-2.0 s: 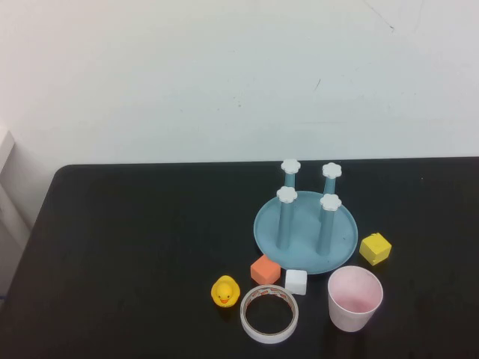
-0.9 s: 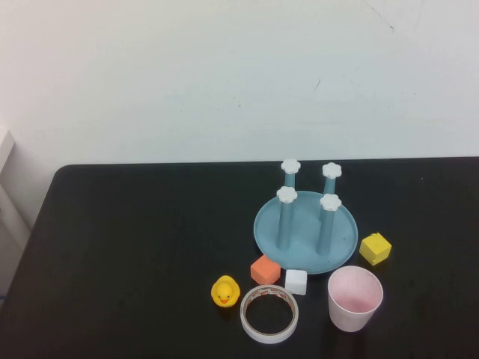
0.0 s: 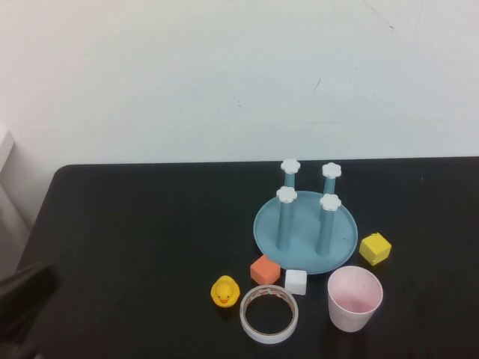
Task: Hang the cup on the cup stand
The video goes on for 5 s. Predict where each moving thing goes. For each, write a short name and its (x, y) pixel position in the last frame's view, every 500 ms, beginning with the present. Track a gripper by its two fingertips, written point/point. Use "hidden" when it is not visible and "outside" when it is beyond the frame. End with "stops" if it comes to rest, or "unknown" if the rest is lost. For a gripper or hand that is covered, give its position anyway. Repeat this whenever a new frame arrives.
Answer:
pink plastic cup: (355, 298) (355, 298) (355, 298) (355, 298) (355, 298) (352, 297) (354, 278) (331, 271) (269, 272) (250, 232) (256, 241)
robot's left gripper: (51, 274)/(51, 274) (111, 230)/(111, 231) (250, 248)/(250, 248) (318, 252)/(344, 277) (330, 277)/(361, 296) (349, 293)/(351, 294) (349, 272)/(350, 273) (319, 246)/(320, 247) (250, 225)/(251, 227) (240, 194)/(241, 196) (254, 204)/(255, 206)
robot's right gripper: outside outside outside outside outside outside outside outside outside outside (385, 232)/(384, 277)

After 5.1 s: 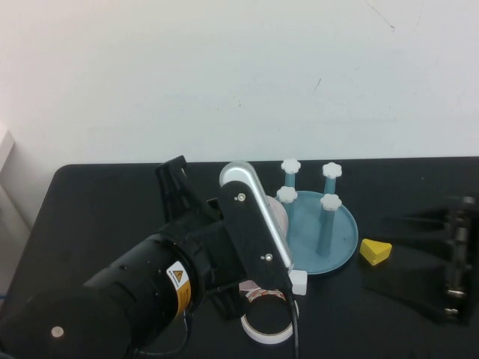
pink plastic cup: (257, 242) (255, 240) (253, 239) (252, 239) (252, 237) (251, 236) hidden hidden hidden (251, 235) (256, 217)
robot's left gripper: (254, 205)/(255, 207) (254, 204)/(255, 206) (253, 203)/(253, 205) (252, 203)/(253, 204) (251, 202)/(252, 204) (251, 202)/(252, 204) (250, 204)/(251, 206) (251, 204)/(252, 206) (252, 204)/(252, 206) (251, 202)/(254, 209) (240, 177)/(254, 216)
robot's right gripper: (365, 230)/(367, 275) (299, 207)/(309, 249) (294, 225)/(308, 260) (293, 224)/(307, 260) (291, 218)/(306, 260) (268, 195)/(283, 246) (245, 204)/(260, 261) (236, 198)/(248, 247) (236, 199)/(248, 244) (236, 199)/(248, 243) (236, 193)/(249, 236)

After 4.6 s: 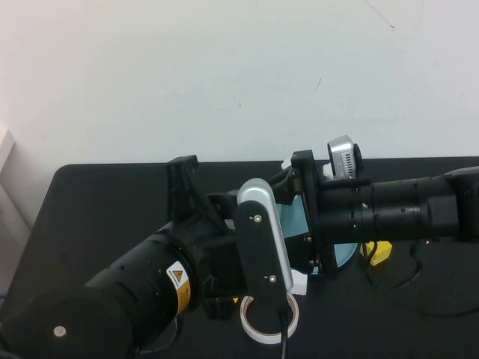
pink plastic cup: (251, 235) (257, 213) (263, 191) (286, 169) (304, 149) (289, 138) (291, 163) (289, 187) stops
robot's left gripper: (250, 196)/(256, 215) (248, 178)/(263, 218) (195, 174)/(219, 206) (100, 221)/(101, 222) (25, 199)/(25, 199) (14, 201)/(14, 201) (6, 204)/(7, 204) (6, 224)/(6, 224) (14, 256)/(14, 256) (48, 271)/(48, 271) (133, 267)/(133, 267)
robot's right gripper: (236, 202)/(249, 246) (233, 177)/(247, 220) (243, 142)/(262, 172) (280, 142)/(303, 132) (277, 131)/(298, 107) (262, 130)/(282, 111) (267, 144)/(292, 131) (276, 103)/(278, 101) (346, 33)/(347, 32) outside outside

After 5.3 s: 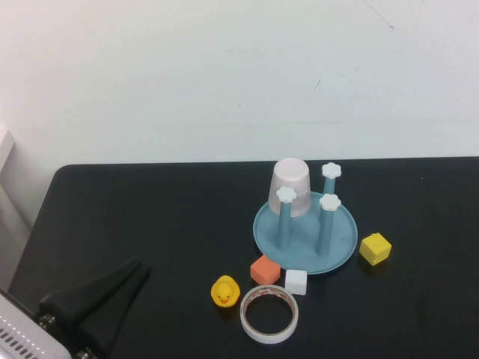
robot's left gripper: (144, 272)/(144, 272) (144, 272)/(144, 272) (144, 272)/(144, 272) (145, 272)/(145, 273) (145, 272)/(145, 273) (145, 272)/(145, 273) (145, 272)/(145, 273) (145, 272)/(145, 273) (154, 275)/(154, 275) outside outside

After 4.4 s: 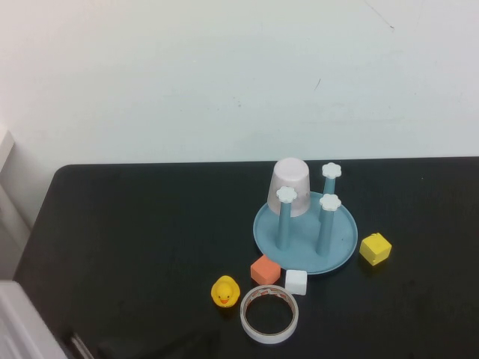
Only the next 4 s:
robot's left gripper: (211, 336)/(211, 336) outside (215, 312)/(215, 312) (26, 295)/(26, 295) outside outside outside stops

